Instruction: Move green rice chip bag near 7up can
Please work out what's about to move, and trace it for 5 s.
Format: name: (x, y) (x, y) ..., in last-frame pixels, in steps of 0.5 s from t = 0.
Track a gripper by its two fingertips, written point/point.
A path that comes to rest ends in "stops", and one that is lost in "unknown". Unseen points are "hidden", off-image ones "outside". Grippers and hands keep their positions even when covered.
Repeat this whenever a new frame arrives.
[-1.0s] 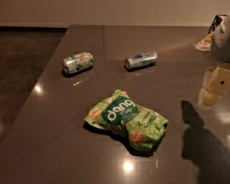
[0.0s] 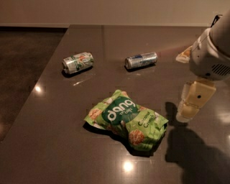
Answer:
green rice chip bag: (126, 120) (126, 120) (126, 120) (126, 119) (123, 114) (115, 109) (101, 101) (86, 96) (77, 92) (76, 89) (78, 88)
robot gripper: (181, 120)/(177, 59) (162, 131)/(159, 71) (147, 142)/(148, 82) (140, 142)/(143, 96) (138, 137)/(140, 113) (129, 130)/(131, 119) (111, 119)/(115, 110) (96, 110)/(99, 102) (85, 105)/(88, 96) (84, 101)/(87, 93) (86, 100)/(88, 91)

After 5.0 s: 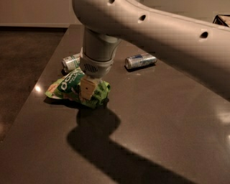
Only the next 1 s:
robot gripper: (86, 100)/(88, 91) (85, 101)/(89, 85) (83, 106)/(91, 75)

